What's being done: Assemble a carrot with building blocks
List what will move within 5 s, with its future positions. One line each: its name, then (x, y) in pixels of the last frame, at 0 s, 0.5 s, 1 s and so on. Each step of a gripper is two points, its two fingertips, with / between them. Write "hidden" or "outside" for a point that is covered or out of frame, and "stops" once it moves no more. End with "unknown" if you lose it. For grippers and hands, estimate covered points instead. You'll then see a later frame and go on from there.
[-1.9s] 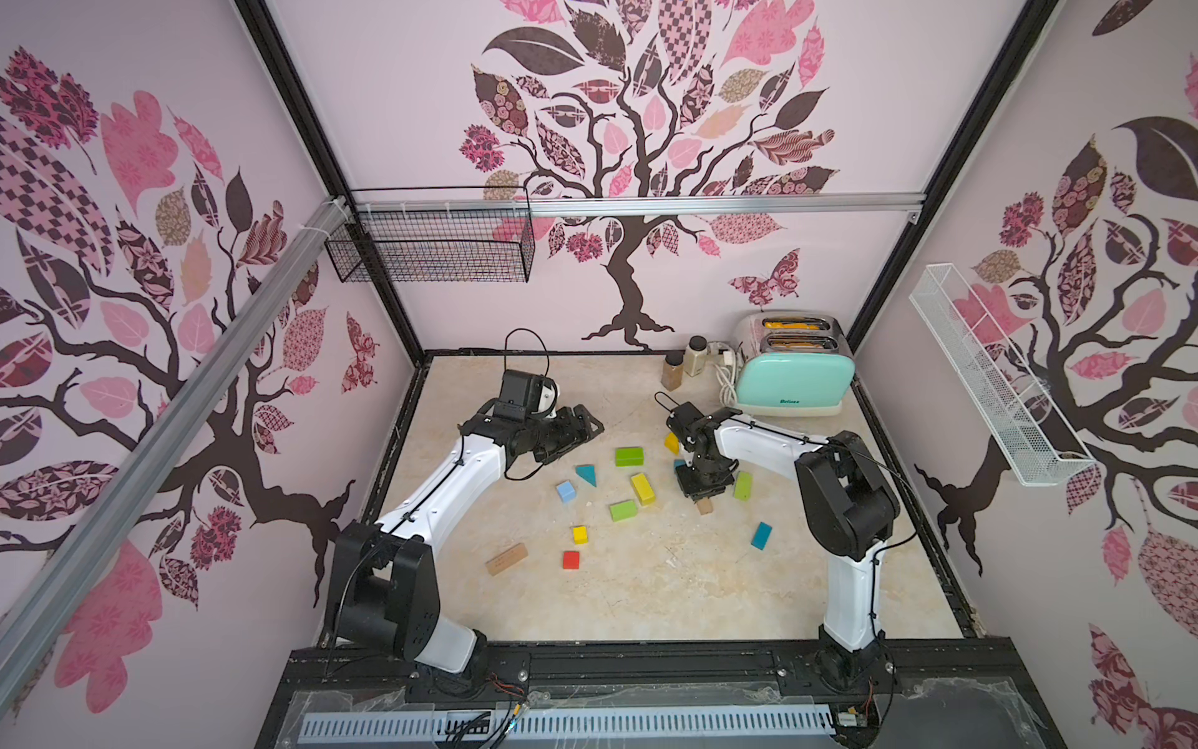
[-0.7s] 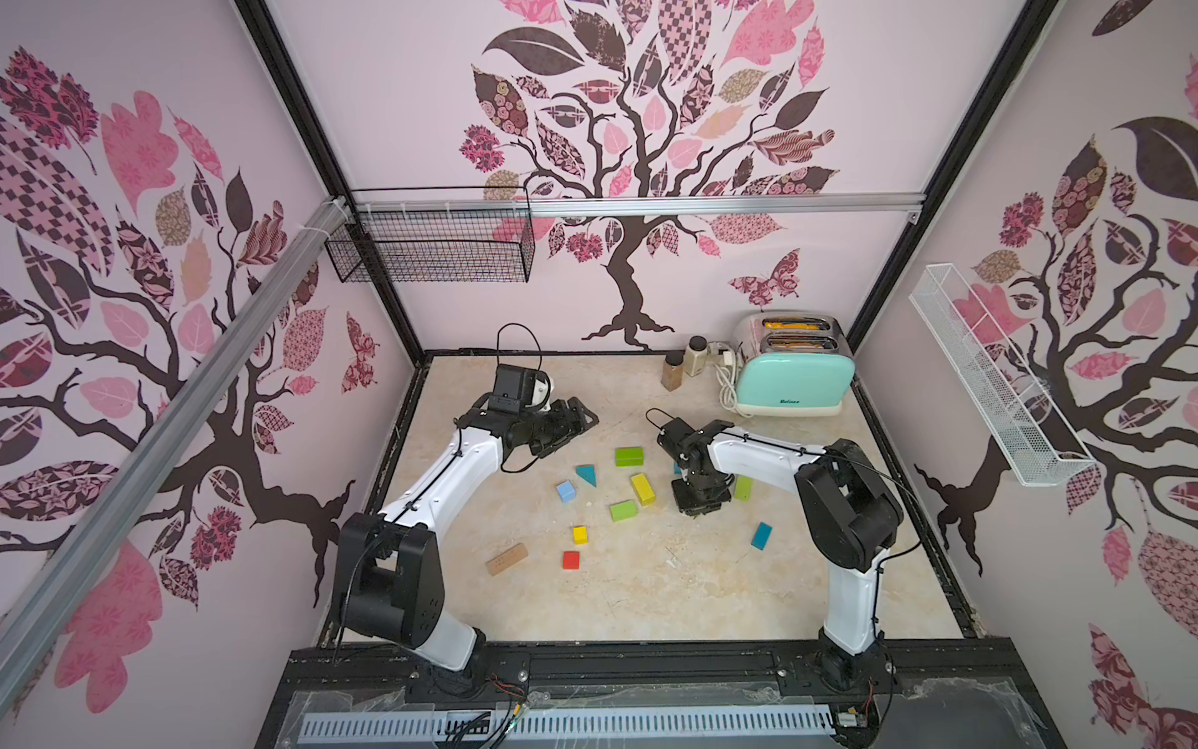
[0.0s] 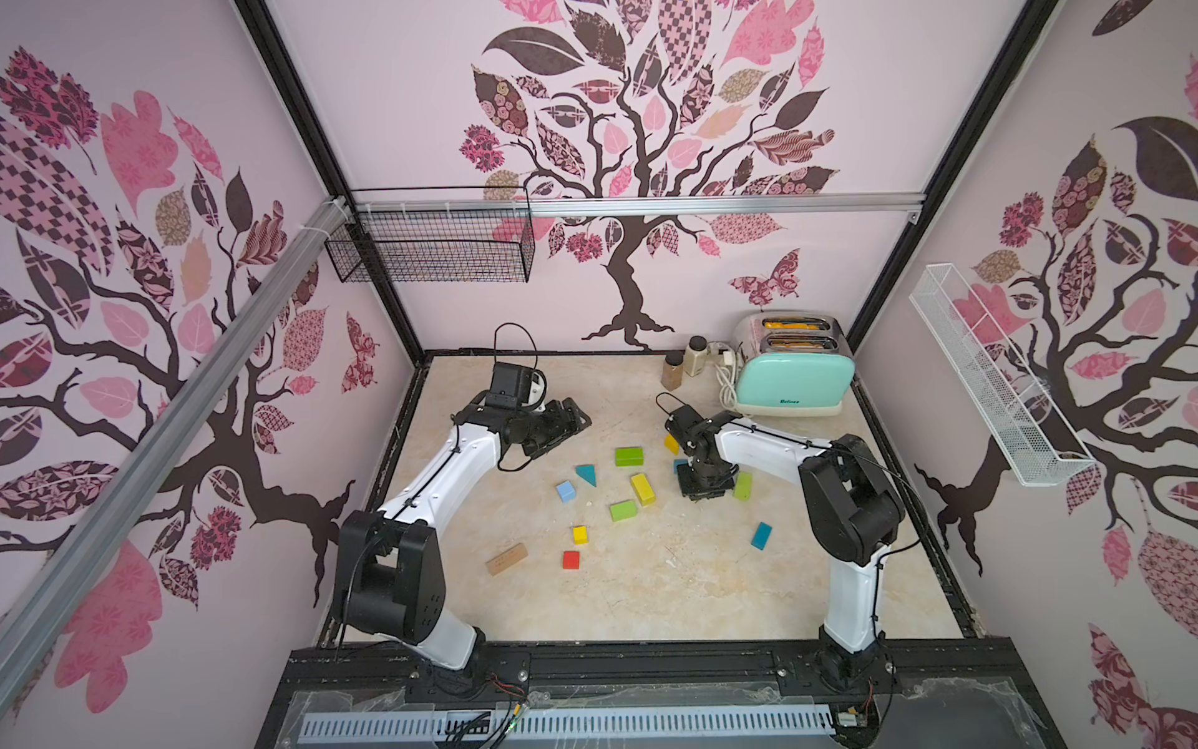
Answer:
robot's left gripper: (560, 439)/(589, 421) (507, 494)/(543, 464) (482, 576)/(519, 536) (490, 561)/(528, 528) (491, 563)/(532, 534) (485, 555)/(526, 525) (488, 585)/(528, 556) (483, 582)/(526, 554) (488, 565)/(522, 543) (491, 556)/(526, 534) (582, 499)/(619, 487)
robot's right gripper: (695, 497)/(706, 496) (668, 472)/(696, 468) (649, 488)/(686, 481) (649, 492)/(687, 483) (651, 491)/(689, 483) (650, 491)/(688, 483) (649, 491)/(687, 482) (648, 492)/(686, 483) (647, 492)/(684, 483) (646, 485)/(683, 476) (681, 439)/(723, 437)

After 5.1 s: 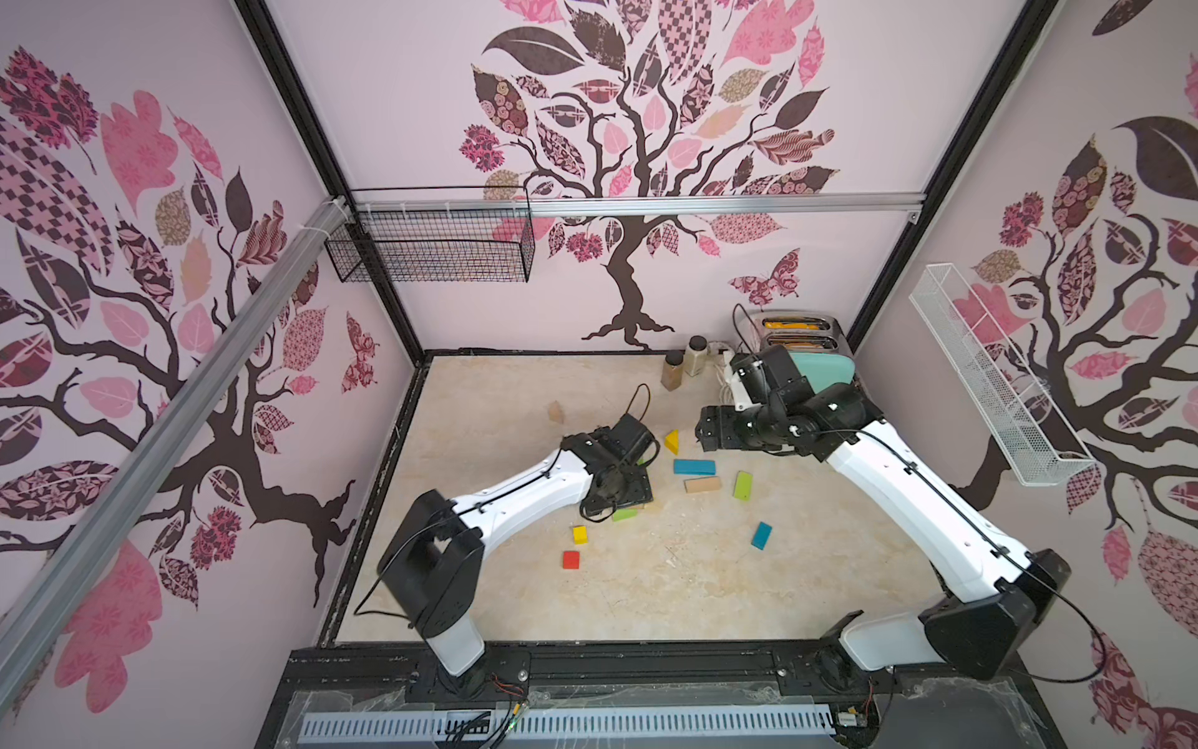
lime green block: (743, 485) (743, 485) (743, 485) (743, 485) (743, 485) (743, 485) (746, 482) (737, 494) (724, 509) (712, 522) (711, 522)
robot's left gripper: (605, 503)/(642, 494) (670, 505)/(705, 500) (681, 497)/(717, 491) (668, 488)/(712, 482) (616, 473)/(662, 463) (600, 483)/(643, 470) (604, 483)/(646, 470) (603, 481)/(645, 470) (600, 490)/(642, 479) stops
robot's right gripper: (695, 433)/(737, 434) (714, 455)/(758, 457) (716, 457)/(760, 460) (725, 451)/(768, 455) (740, 450)/(766, 458) (735, 471)/(754, 478) (738, 479)/(750, 483) (711, 500)/(724, 505) (716, 513)/(727, 522) (705, 508)/(724, 529) (736, 485)/(760, 504)

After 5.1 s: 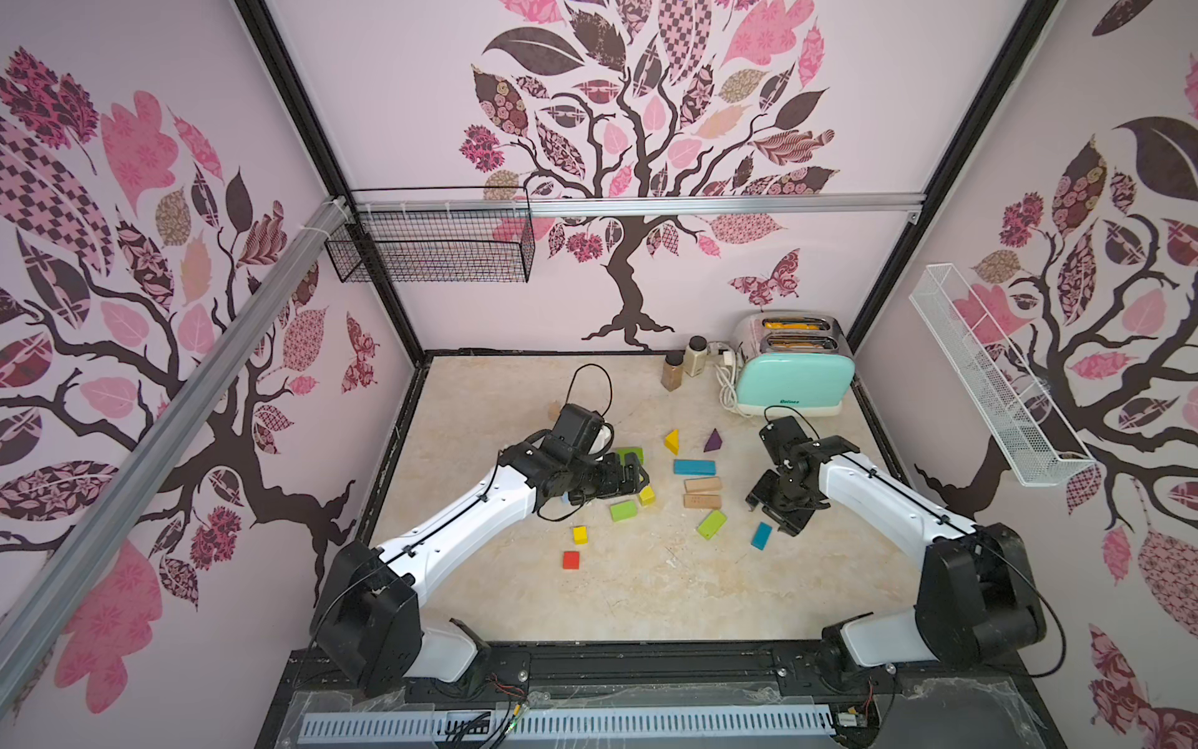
short teal block: (762, 536) (767, 540) (754, 545) (726, 536) (708, 526) stops
robot's left gripper: (606, 489)/(647, 480) (609, 491)/(650, 482) (609, 495)/(650, 486) (606, 505)/(647, 496) (604, 502)/(645, 495) (600, 497)/(642, 491) (560, 553)/(604, 536) (553, 566)/(594, 552) (568, 556)/(592, 548) (571, 560)/(596, 553) (574, 562)/(589, 558)
robot's right gripper: (753, 508)/(778, 528) (759, 536)/(776, 548) (748, 543)/(756, 550) (718, 531)/(725, 540) (703, 520)/(712, 535) (702, 505)/(716, 524) (680, 473)/(702, 486) (682, 473)/(708, 484) (679, 473)/(707, 485) stops

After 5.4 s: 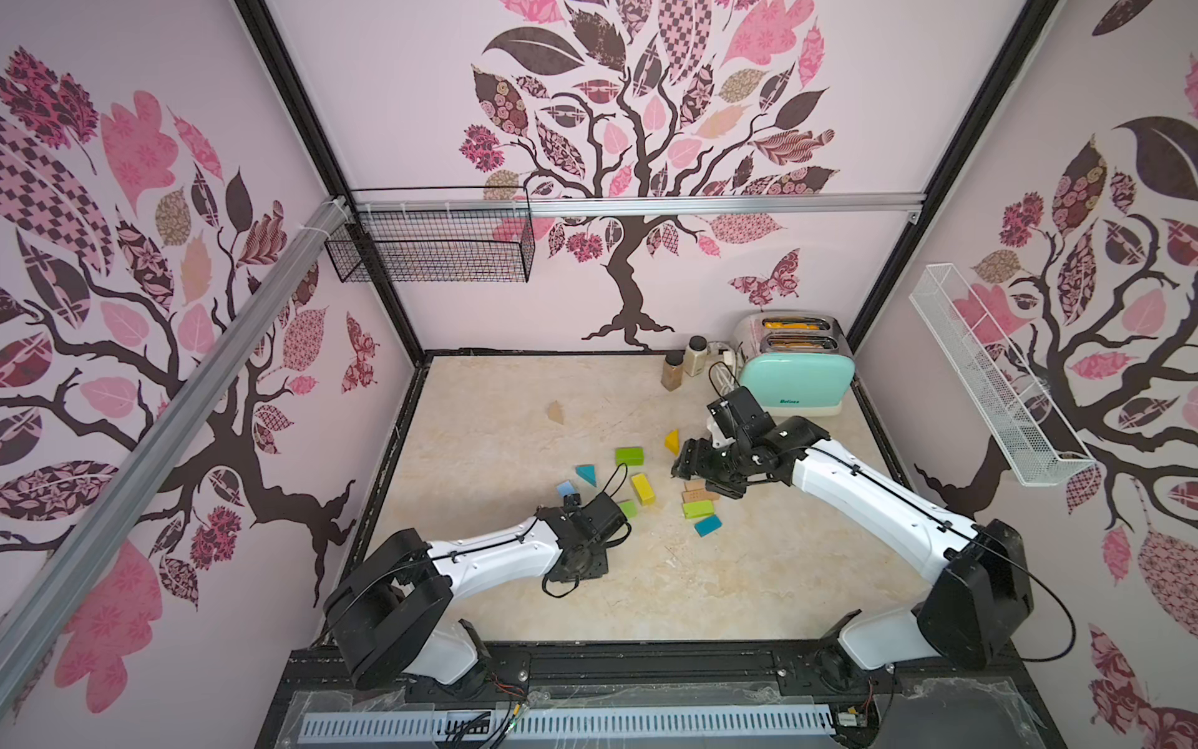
red cube: hidden (683, 554) (708, 549) (712, 549) (713, 549) (713, 549) (713, 549) (709, 549) (709, 549) hidden hidden
robot's left gripper: (578, 568)/(593, 566) (664, 547)/(679, 546) (702, 546)/(717, 546) (697, 541)/(729, 540) (660, 519)/(700, 518) (617, 493)/(664, 488) (594, 486)/(640, 478) (593, 492)/(639, 484) stops
robot's right gripper: (672, 472)/(704, 486) (704, 453)/(736, 470) (722, 457)/(754, 474) (725, 453)/(759, 471) (738, 450)/(769, 463) (730, 526)/(740, 529) (717, 555)/(726, 558) (709, 550)/(719, 553) (713, 539)/(726, 541) (710, 567)/(723, 568) (707, 557)/(720, 558)

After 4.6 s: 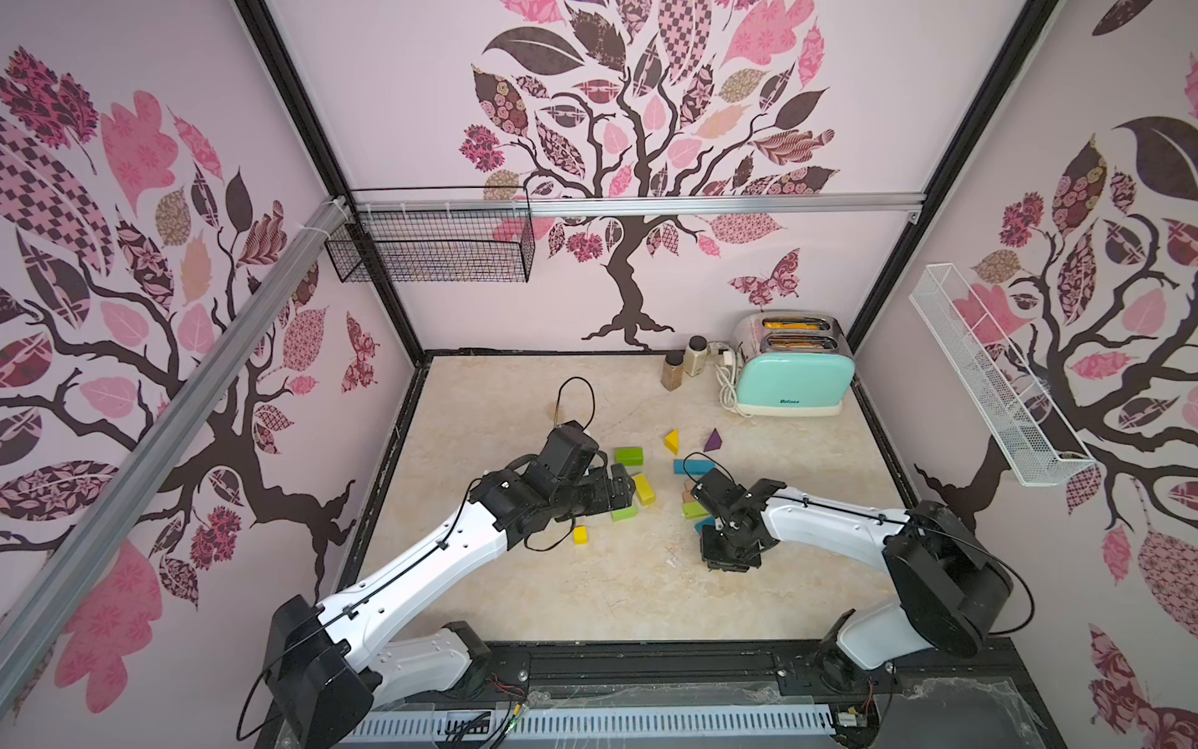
robot's left gripper: (589, 498)/(634, 487) (588, 497)/(633, 487) (586, 496)/(631, 485) (587, 497)/(632, 486) (590, 493)/(635, 482) (593, 478)/(637, 466) (592, 475)/(635, 463) (592, 477)/(636, 464) (592, 477)/(636, 465) (595, 468)/(638, 457) (587, 466)/(631, 455)
robot's right gripper: (709, 565)/(722, 567) (707, 555)/(720, 556) (705, 544)/(719, 544) (701, 535)/(714, 534) (697, 535)/(717, 533) (698, 486)/(714, 487) (704, 543)/(704, 543) (705, 533)/(706, 533) (708, 531)/(708, 531) (700, 467)/(717, 469) (667, 432)/(696, 435)

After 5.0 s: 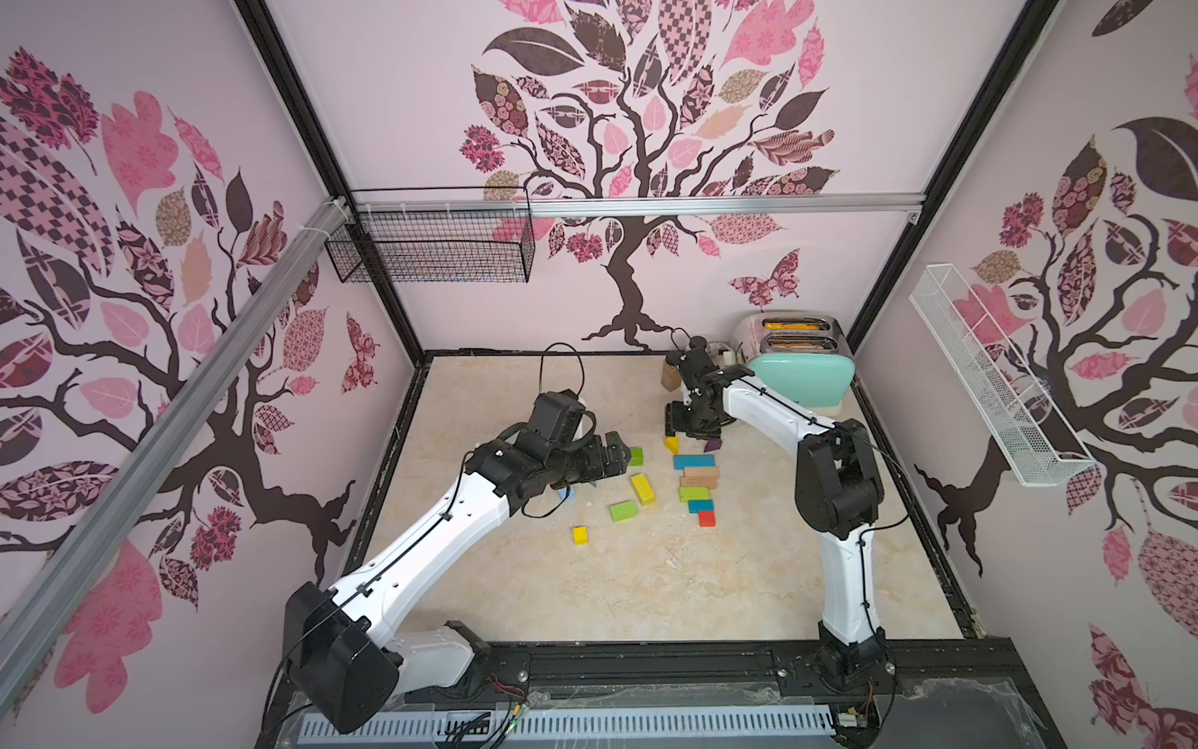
robot's right gripper: (666, 432)/(695, 435) (660, 433)/(683, 435) (665, 439)/(678, 439) (671, 439)/(682, 437) (676, 445)/(686, 442) (664, 448)/(683, 441) (683, 413)/(708, 411) (708, 427)/(735, 431) (706, 432)/(723, 436) stops

